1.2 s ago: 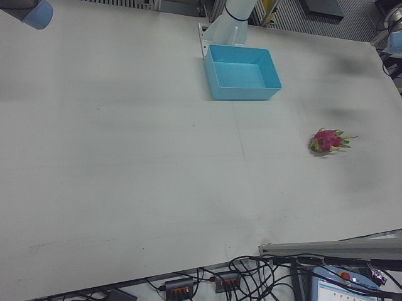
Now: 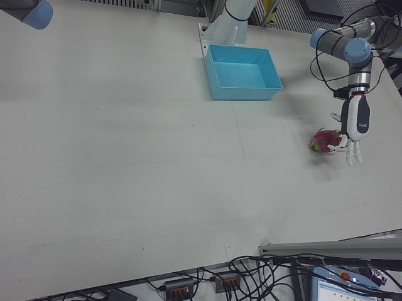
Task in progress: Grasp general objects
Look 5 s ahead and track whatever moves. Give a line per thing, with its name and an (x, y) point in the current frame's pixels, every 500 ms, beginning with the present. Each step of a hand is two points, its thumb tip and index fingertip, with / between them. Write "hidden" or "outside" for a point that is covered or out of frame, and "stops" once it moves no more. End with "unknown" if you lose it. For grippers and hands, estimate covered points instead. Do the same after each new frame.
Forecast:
pink dragon fruit: (328, 141) (327, 141) (327, 140) (326, 140) (326, 139) (327, 137) (327, 133) (324, 126) (317, 115) (301, 91) (278, 54)
robot hand: (332, 114)/(329, 146) (327, 116)/(324, 147) (323, 118)/(319, 148) (319, 120)/(314, 149) (320, 118)/(315, 148) (322, 117)/(318, 144) (324, 116)/(322, 138) (323, 111)/(322, 126) (319, 101)/(317, 109) (306, 77)/(303, 80) (283, 40)/(280, 41)

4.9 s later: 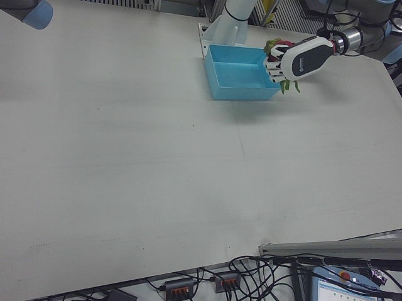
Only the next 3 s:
pink dragon fruit: (281, 58) (269, 40) (256, 42) (243, 56) (243, 61) (244, 66) (244, 68)
robot hand: (286, 45)/(283, 46) (273, 26)/(269, 26) (262, 20)/(251, 21) (251, 23)/(231, 26) (294, 53)/(280, 60) (337, 84)/(329, 94) (362, 102)/(357, 114)

